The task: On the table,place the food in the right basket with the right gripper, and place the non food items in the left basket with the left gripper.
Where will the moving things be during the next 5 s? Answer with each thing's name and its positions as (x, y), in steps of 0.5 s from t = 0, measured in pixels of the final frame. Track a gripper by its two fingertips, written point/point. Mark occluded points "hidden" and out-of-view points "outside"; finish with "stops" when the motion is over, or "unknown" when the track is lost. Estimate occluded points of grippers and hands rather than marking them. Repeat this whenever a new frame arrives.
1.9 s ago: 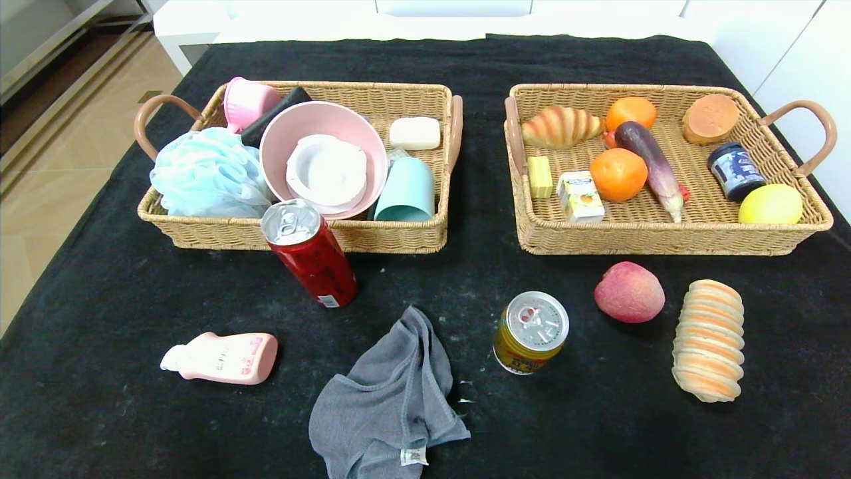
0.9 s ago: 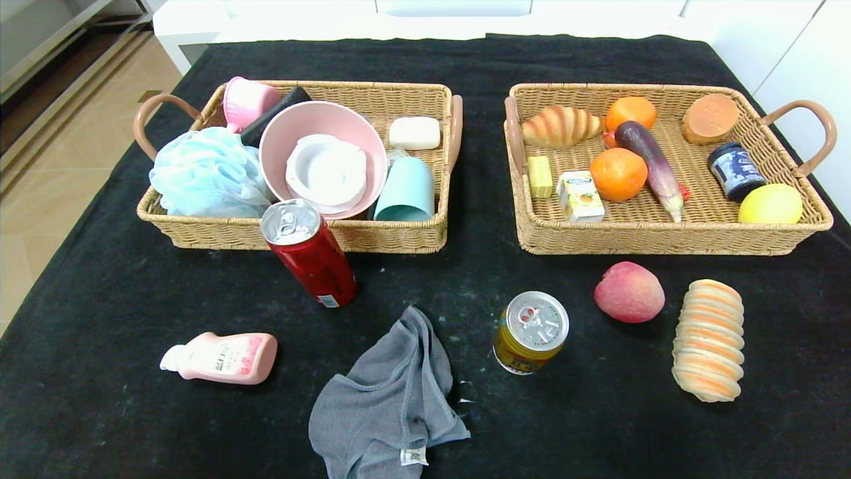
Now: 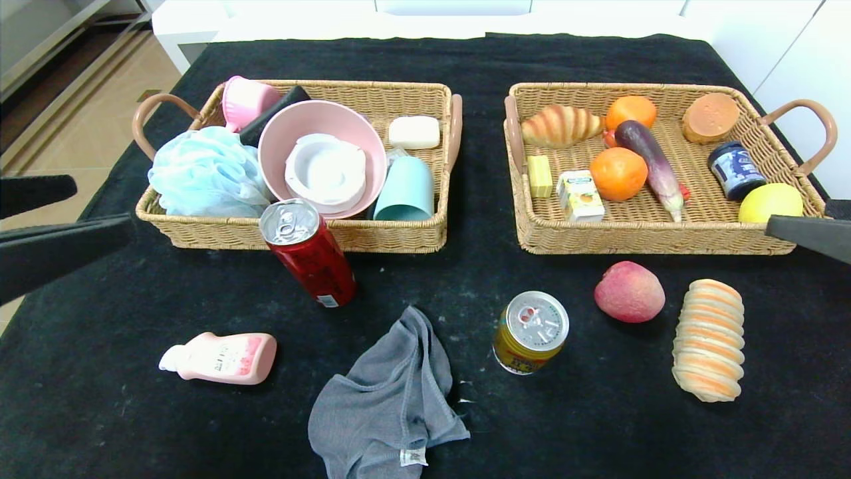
left gripper: (134, 226)/(76, 185) (223, 234)/(166, 180) (257, 267)/(199, 198) (255, 275)/(199, 202) (254, 278)/(198, 205) (248, 278)/(191, 202) (248, 278)/(190, 202) (249, 280)/(192, 204) stops
right gripper: (767, 226)/(826, 208) (700, 231)/(755, 214) (666, 250)/(715, 222) (634, 269)/(682, 228) (581, 302)/(634, 250) (542, 337)/(595, 277) (520, 354)/(573, 288) (503, 356)/(556, 292) (486, 359)/(539, 297) (478, 359)/(530, 301) (484, 351)/(525, 308)

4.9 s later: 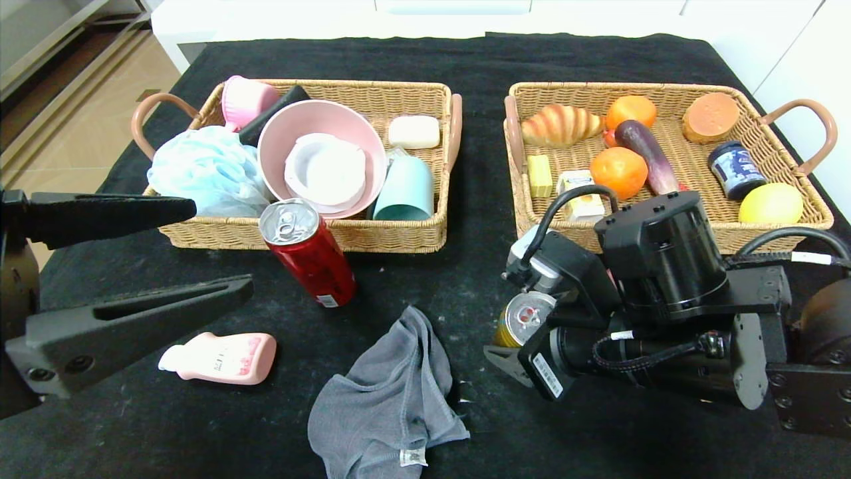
gold drink can: (531, 333) (531, 331) (531, 319) (539, 285) (574, 216) (627, 184) (680, 152) (721, 127) (718, 129) (705, 146) (689, 166)
round orange: (618, 174) (618, 174) (618, 174) (618, 174) (618, 174) (618, 174) (618, 174) (618, 174) (618, 174) (606, 166) (591, 156)
red wrapped snack: (648, 166) (648, 166) (648, 166) (648, 166) (648, 166) (648, 166) (648, 166) (648, 166) (648, 166) (644, 174) (639, 184)
right gripper: (484, 351)/(525, 307) (485, 349)/(525, 309) (485, 337)/(526, 297) (493, 302)/(535, 263) (525, 228)/(569, 193) (581, 191)/(622, 165) (636, 155)/(675, 138) (681, 127)/(717, 116) (682, 129)/(717, 118) (677, 131)/(719, 127) (671, 134)/(722, 137)

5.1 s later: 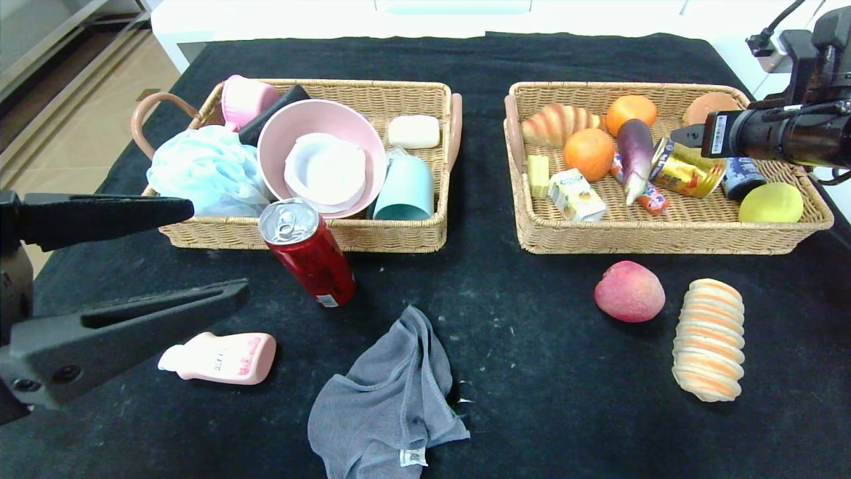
pink peach: (629, 293) (629, 293) (629, 293) (629, 293) (629, 293) (629, 293) (629, 293) (629, 293) (629, 293) (631, 290) (641, 262)
right gripper: (670, 134)/(722, 138) (664, 151)/(724, 156) (658, 175)/(726, 181) (646, 218)/(718, 223) (616, 256)/(687, 261) (594, 281)/(665, 286) (583, 296)/(654, 302) (587, 298)/(652, 304) (589, 299)/(652, 305) (589, 296)/(653, 301) (594, 271)/(662, 276)

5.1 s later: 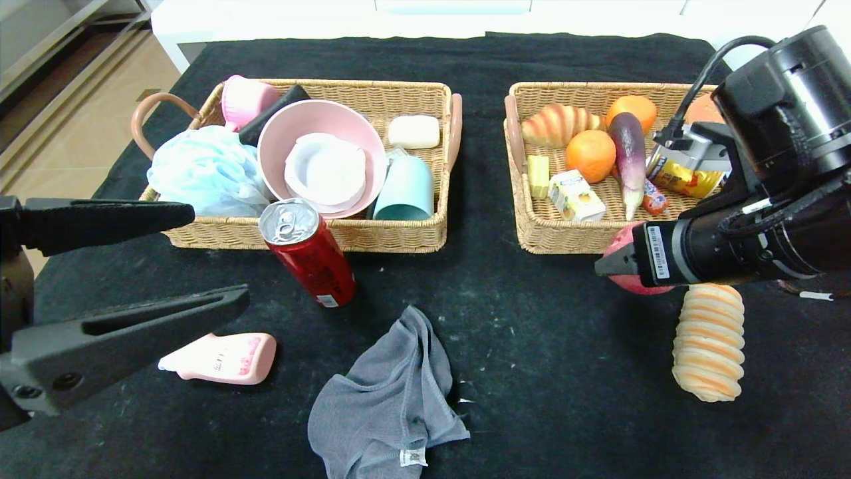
pink peach: (642, 258) (664, 206) (681, 158) (694, 111) (696, 102) (693, 106) (681, 118) stops
right gripper: (594, 267)/(664, 273) (616, 217)/(686, 221) (634, 166)/(702, 172) (649, 115)/(713, 124) (652, 106)/(715, 116) (650, 108)/(714, 119) (648, 114)/(716, 127) (658, 118)/(726, 132) (681, 136)/(759, 154) (703, 182)/(793, 203) (706, 243)/(801, 264)

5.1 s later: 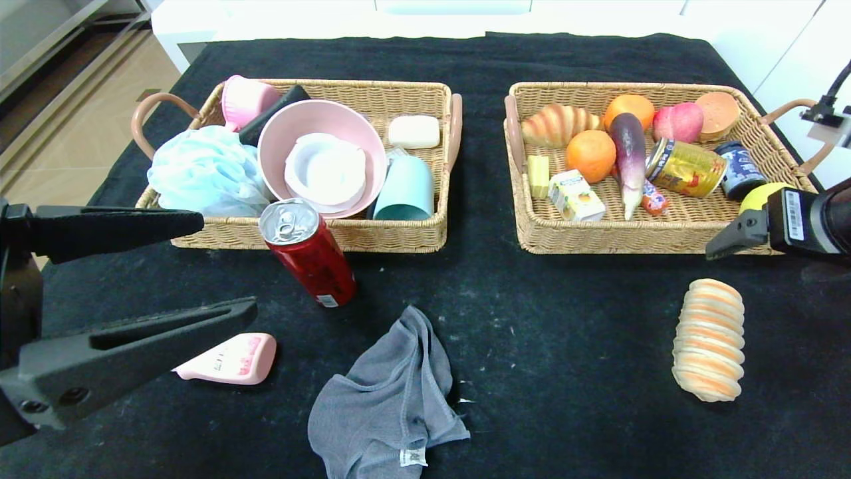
long striped bread roll: (709, 341) (709, 341) (709, 341) (709, 341) (709, 341) (710, 342) (711, 340) (718, 312) (729, 256) (724, 196) (686, 140)
right gripper: (706, 251)/(802, 273) (680, 291)/(769, 316) (666, 313)/(751, 337) (663, 323)/(739, 346) (673, 329)/(730, 342) (686, 332)/(722, 339) (690, 331)/(722, 338) (697, 303)/(731, 311) (709, 249)/(744, 258) (704, 191)/(738, 201) (668, 136)/(701, 146)

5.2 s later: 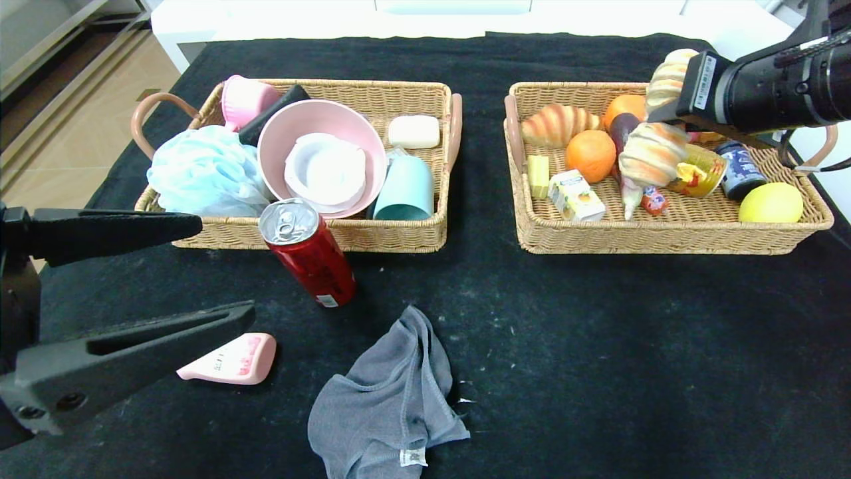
long striped bread roll: (664, 120) (618, 117) (582, 126) (574, 143) (564, 148) stops
left gripper: (255, 311)/(202, 225) (254, 311)/(202, 224) (253, 311)/(201, 224) (251, 311)/(199, 223) (247, 310)/(197, 222) (247, 312)/(195, 225) (248, 316)/(196, 228) (259, 325)/(208, 235) (276, 339)/(225, 245) (291, 351)/(241, 255) (286, 349)/(238, 251)
right gripper: (646, 116)/(679, 126) (602, 115)/(632, 125) (568, 125)/(597, 133) (550, 127)/(611, 143) (547, 129)/(614, 146) (575, 137)/(642, 142) (612, 159)/(672, 146) (668, 212)/(710, 177) (700, 254)/(737, 211) (699, 279)/(736, 232) (694, 281)/(731, 237)

